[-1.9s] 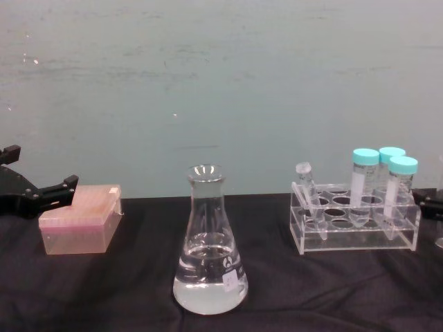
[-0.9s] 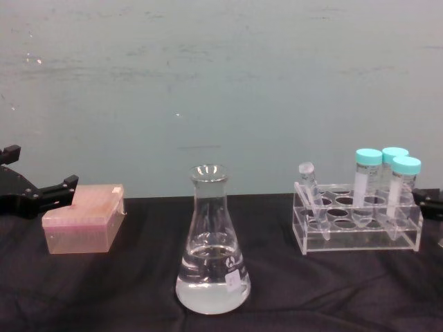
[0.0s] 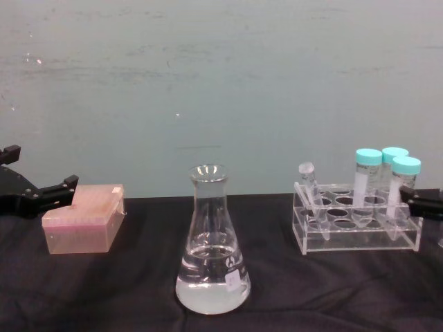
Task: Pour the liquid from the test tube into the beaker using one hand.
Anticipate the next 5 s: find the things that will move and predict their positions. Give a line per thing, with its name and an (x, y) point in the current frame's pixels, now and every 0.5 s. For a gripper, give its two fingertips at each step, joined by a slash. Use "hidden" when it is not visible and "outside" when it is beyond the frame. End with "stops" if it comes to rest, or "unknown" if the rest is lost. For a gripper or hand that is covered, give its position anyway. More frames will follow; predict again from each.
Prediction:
right gripper: (402, 192)/(442, 154) (352, 177)/(397, 141) (322, 171)/(363, 131) (300, 178)/(340, 140) (288, 190)/(325, 153) (284, 195)/(320, 158) (285, 193)/(318, 160) (287, 190)/(314, 163) (292, 186)/(312, 167) (296, 182)/(311, 171) (297, 182)/(313, 171)

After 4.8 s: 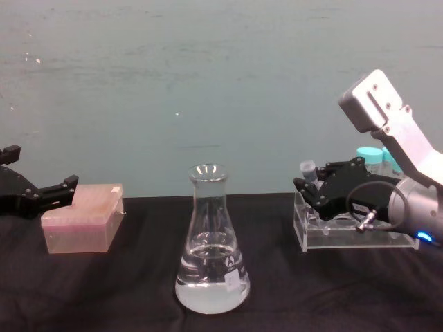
clear uncapped test tube: (316, 196) (319, 196) (320, 191) (320, 186) (320, 171) (307, 139) (281, 118) (258, 124) (252, 130) (244, 134) (239, 137)
right gripper: (296, 182)/(311, 171) (299, 181)/(315, 170) (300, 176)/(317, 166) (302, 171)/(319, 161) (302, 155)/(320, 146) (290, 124)/(309, 115) (260, 109)/(278, 96) (232, 125)/(246, 107) (223, 134)/(231, 112) (216, 139)/(221, 118) (211, 143)/(214, 122)

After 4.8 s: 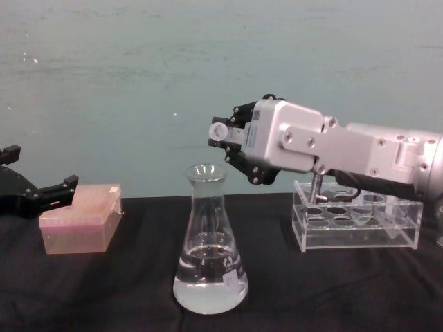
clear uncapped test tube: (239, 136) (238, 137) (236, 138) (234, 138) (233, 136) (231, 137) (230, 137) (228, 138) (253, 120) (298, 89) (326, 108)
right gripper: (211, 142)/(215, 121) (211, 145)/(213, 124) (212, 147)/(212, 127) (212, 149)/(211, 129) (215, 147)/(212, 127) (217, 146)/(211, 127) (219, 146)/(210, 127) (218, 148)/(208, 129) (241, 122)/(240, 107) (281, 77)/(296, 67) (310, 88)/(330, 82)

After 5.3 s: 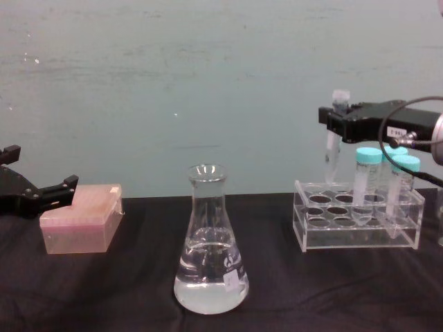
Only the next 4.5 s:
clear uncapped test tube: (335, 136) (332, 151) (328, 158) (325, 162) (324, 169) (323, 180) (322, 189) (320, 197) stops
right gripper: (322, 114)/(341, 111) (318, 130)/(337, 126) (313, 138)/(332, 133) (310, 142)/(329, 137) (309, 149)/(328, 144) (309, 162)/(327, 155) (307, 171)/(325, 165) (302, 173)/(321, 162) (294, 177)/(329, 159) (292, 178)/(331, 157)

